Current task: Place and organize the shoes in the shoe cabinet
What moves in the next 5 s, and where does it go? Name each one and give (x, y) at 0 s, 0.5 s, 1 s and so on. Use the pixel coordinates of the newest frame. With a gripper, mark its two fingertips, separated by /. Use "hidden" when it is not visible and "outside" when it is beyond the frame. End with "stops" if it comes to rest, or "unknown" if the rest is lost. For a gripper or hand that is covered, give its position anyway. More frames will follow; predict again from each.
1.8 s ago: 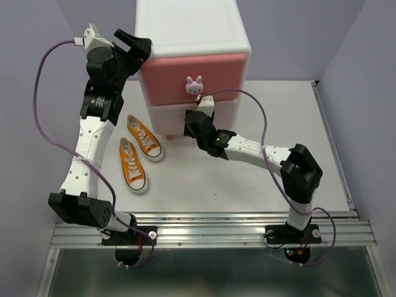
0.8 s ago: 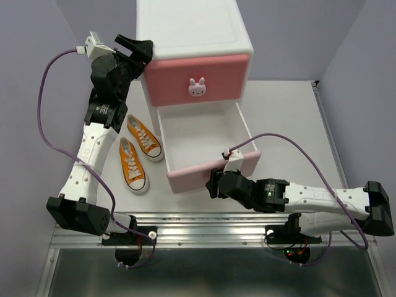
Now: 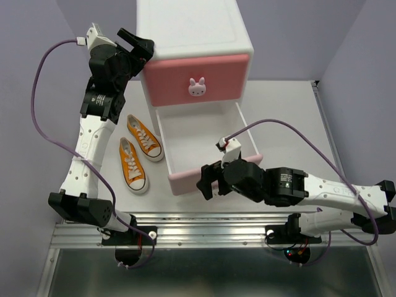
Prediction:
orange sneaker: (133, 166) (133, 166) (133, 166) (133, 166) (133, 166) (132, 165) (135, 150) (140, 127) (152, 121) (170, 132) (175, 136)
robot's left gripper: (138, 59)/(152, 43) (134, 53)/(151, 36) (117, 44)/(132, 25) (97, 129)/(110, 109) (120, 171)/(133, 155) (130, 163)/(132, 162) (121, 144)/(121, 144) (118, 115)/(119, 114) (153, 115)/(154, 114) (170, 130)/(171, 129) (176, 131)/(176, 130)
robot's right gripper: (197, 183)/(218, 172) (219, 105)/(242, 109) (260, 83)/(280, 96) (267, 87)/(285, 102) (263, 95)/(281, 109) (261, 100)/(280, 114) (265, 102)/(283, 115) (268, 108)/(287, 121) (267, 111)/(286, 124) (268, 116)/(288, 129) (268, 121)/(287, 134)

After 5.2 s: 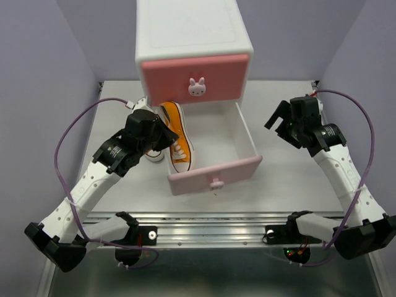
orange sneaker: (177, 137) (180, 141) (184, 143) (186, 144) (186, 144) (186, 144) (186, 144) (186, 144) (186, 144) (188, 144) hidden
orange sneaker: (145, 138) (145, 138) (145, 138) (145, 138) (145, 138) (145, 138) (145, 138) (143, 138) (122, 111) (157, 115) (193, 137)
robot's left gripper: (176, 135)/(177, 135) (179, 141)/(180, 141) (178, 140)/(184, 136) (174, 127)/(191, 117) (127, 123)/(145, 105) (129, 131)/(144, 117) (130, 135)/(144, 122) (138, 137)/(139, 136) (117, 108)/(118, 107) (153, 112)/(154, 111) (188, 133)/(190, 131)
robot's right gripper: (267, 124)/(286, 137) (266, 131)/(286, 143) (265, 130)/(285, 142) (266, 128)/(286, 139) (267, 126)/(287, 138) (270, 119)/(290, 131) (271, 119)/(292, 131) (273, 120)/(293, 131) (275, 116)/(295, 129) (270, 119)/(291, 130) (269, 121)/(291, 130)

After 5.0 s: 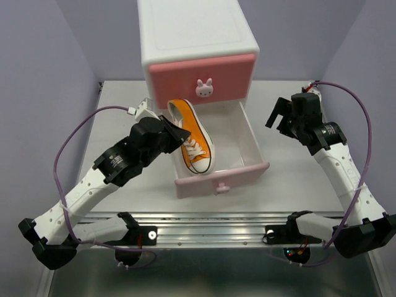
orange sneaker: hidden hidden (193, 147) (193, 147) (192, 147) (191, 147) (189, 145) (187, 144) (183, 143) stops
orange sneaker: (192, 137) (199, 139) (209, 141) (212, 144) (213, 145) (213, 145) (210, 144) (208, 143) (204, 142) stops
light pink drawer: (215, 150) (216, 150) (216, 150) (216, 150) (215, 150) (214, 150) (211, 150) (209, 149) (204, 148) stops
robot's left gripper: (186, 132)/(188, 131) (193, 134)/(195, 133) (204, 138)/(205, 137) (211, 145)/(213, 144) (218, 137)/(220, 136) (207, 143)/(209, 142) (203, 142)/(206, 141) (195, 144)/(211, 140) (190, 138)/(214, 137) (187, 108)/(211, 107) (222, 153)/(243, 163)
robot's right gripper: (269, 121)/(291, 130) (268, 121)/(290, 129) (268, 121)/(290, 130) (268, 123)/(290, 132) (267, 124)/(289, 133) (267, 124)/(289, 133) (267, 124)/(289, 133) (267, 122)/(288, 131) (257, 56)/(279, 62) (207, 17)/(228, 12) (196, 32)/(216, 24)

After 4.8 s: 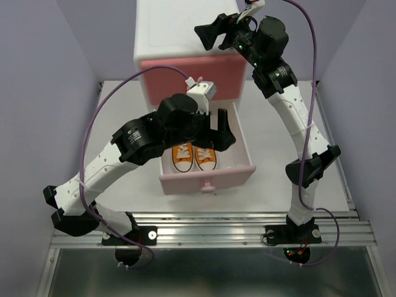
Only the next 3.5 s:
light pink drawer: (204, 148) (204, 148) (201, 146) (197, 143) (197, 127) (197, 113) stops
robot's left gripper: (212, 132)/(235, 138) (202, 190)/(222, 202) (197, 198)/(220, 204) (189, 188)/(213, 186) (182, 146)/(203, 139) (184, 123)/(203, 115) (161, 115)/(181, 101) (81, 100)/(96, 79)
robot's right gripper: (196, 30)/(216, 23) (195, 34)/(216, 25) (196, 38)/(217, 26) (196, 38)/(217, 26) (197, 37)/(218, 25) (198, 37)/(219, 25) (209, 20)/(232, 19) (288, 49)/(307, 62)

